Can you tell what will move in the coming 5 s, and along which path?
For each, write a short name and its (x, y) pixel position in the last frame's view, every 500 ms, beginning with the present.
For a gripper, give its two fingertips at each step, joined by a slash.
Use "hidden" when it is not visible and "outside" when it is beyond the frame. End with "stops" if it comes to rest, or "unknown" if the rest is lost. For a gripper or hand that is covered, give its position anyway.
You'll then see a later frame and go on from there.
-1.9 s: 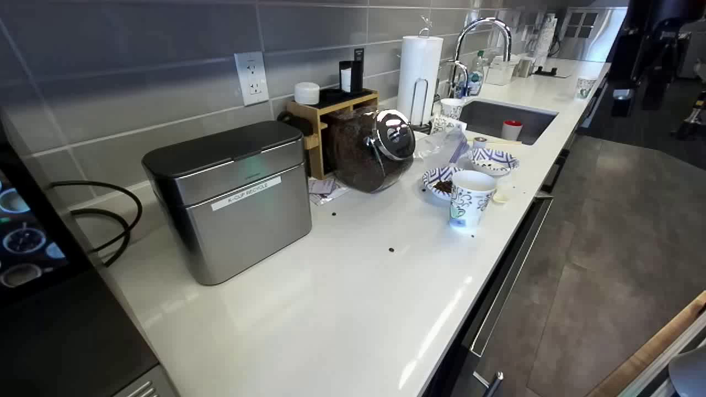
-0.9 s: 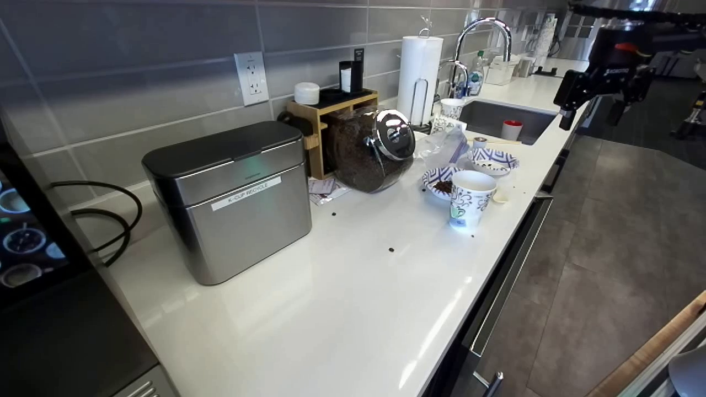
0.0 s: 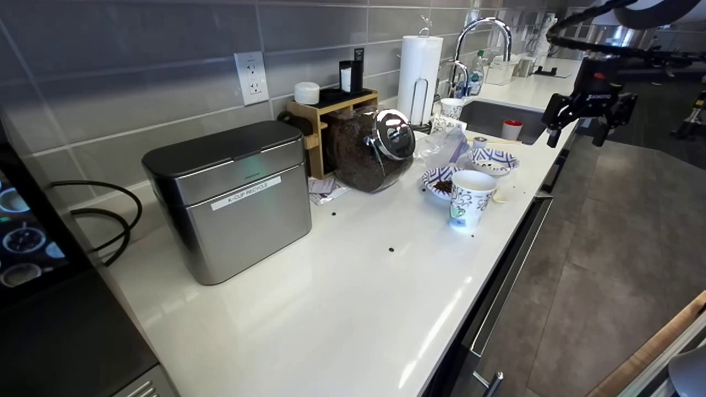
gripper: (595, 145)/(553, 147) (569, 158)/(530, 156) (551, 164)/(515, 162) (539, 169)/(504, 168) (538, 169)/(503, 168) (529, 173)/(495, 172) (524, 179)/(491, 178) (516, 183)/(485, 181) (505, 186)/(490, 185) (498, 185)/(493, 185) (505, 183)/(483, 182)

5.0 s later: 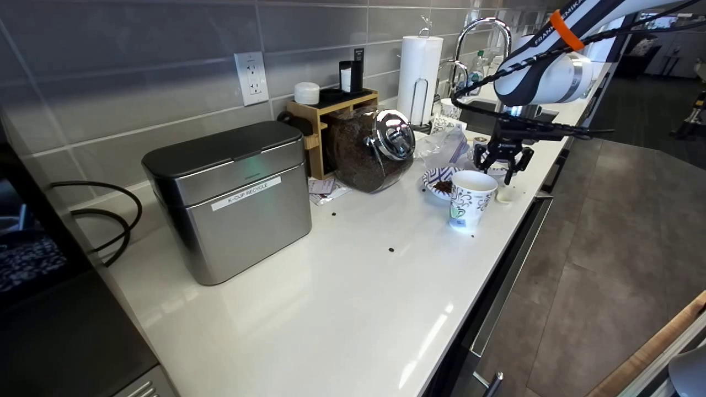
white plastic spoon: (501, 192) (501, 193) (502, 194) (512, 195) (518, 184) (514, 164) (506, 151) (493, 149) (481, 144) (470, 140) (458, 150)
gripper: (505, 183)/(483, 182) (498, 185)/(485, 184) (495, 185)/(490, 185) (506, 191)/(501, 191) (522, 186)/(517, 186) (523, 159)/(518, 158) (495, 137)/(491, 136) (485, 135)/(481, 134) (483, 130)/(479, 128) (473, 126)/(469, 124) (467, 134)/(463, 133)

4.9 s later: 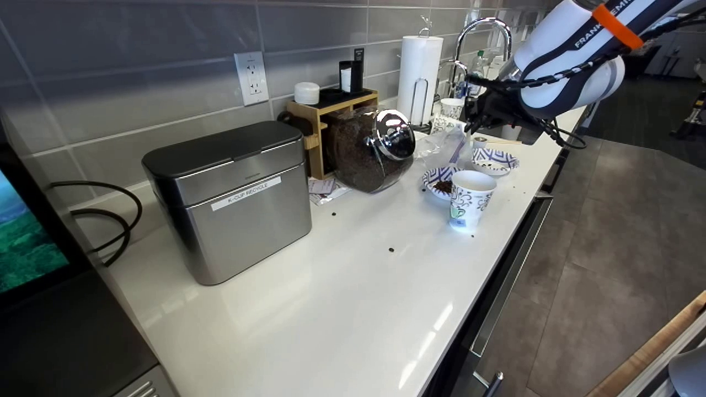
white plastic spoon: (459, 149) (457, 152) (455, 155) (450, 162) (447, 167) (446, 168) (445, 170) (445, 172) stops
gripper: (469, 131)/(465, 130) (465, 138)/(461, 137) (464, 140)/(460, 138) (461, 143)/(457, 142) (452, 148)/(448, 146) (449, 151)/(445, 150) (447, 152)/(443, 151) stops

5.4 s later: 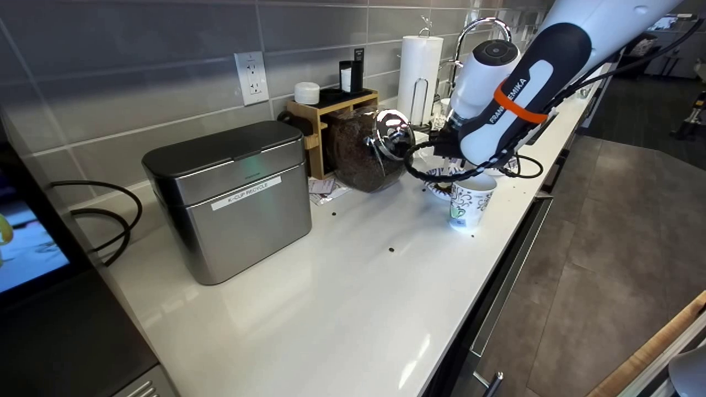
gripper: (448, 157)/(443, 157) (450, 161)/(446, 160) (450, 164)/(446, 163) (448, 168)/(444, 168) (452, 168)/(448, 167) (454, 165)/(450, 165) (452, 169)/(447, 169) (451, 172)/(447, 172) (450, 174)/(446, 173) (453, 171)/(448, 170) (455, 168)/(451, 167)

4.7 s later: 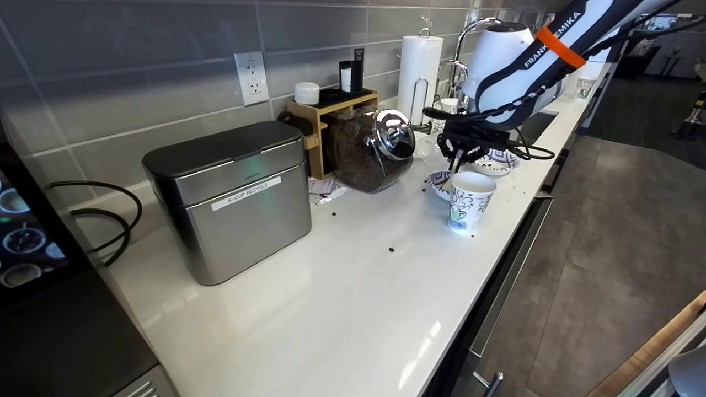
white plastic spoon: (450, 181) (453, 177) (463, 163) (467, 148) (467, 144) (465, 144) (464, 147) (462, 152) (462, 157) (460, 154) (458, 153)
gripper: (455, 170)/(450, 169) (457, 167)/(453, 165) (468, 157)/(463, 156) (468, 138)/(464, 136) (473, 131)/(469, 130) (465, 131)/(461, 129) (453, 133)/(449, 131) (449, 141)/(447, 139) (447, 145)/(445, 142) (446, 144)/(445, 141) (441, 140)/(440, 136)

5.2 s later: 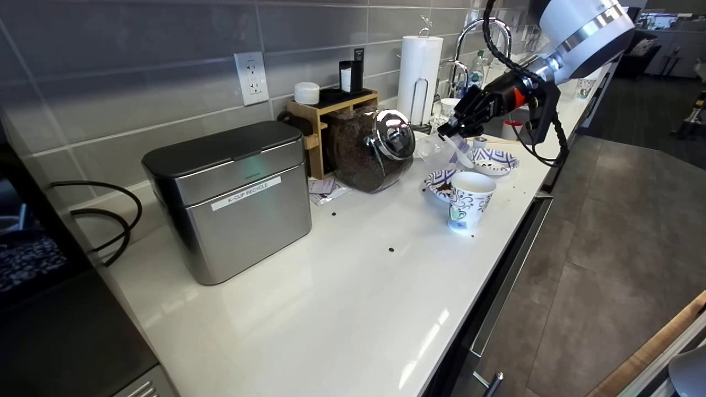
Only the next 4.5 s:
white plastic spoon: (458, 152) (459, 149) (459, 147) (469, 133) (490, 132) (497, 146) (493, 164) (493, 177) (495, 184) (498, 187)
gripper: (441, 139)/(440, 136) (441, 136)/(441, 132) (442, 134)/(442, 130) (450, 126)/(449, 122) (477, 123)/(474, 120) (499, 142)/(495, 141) (491, 156)/(488, 156) (482, 167)/(480, 168) (484, 172)/(481, 173) (485, 166)/(474, 169)

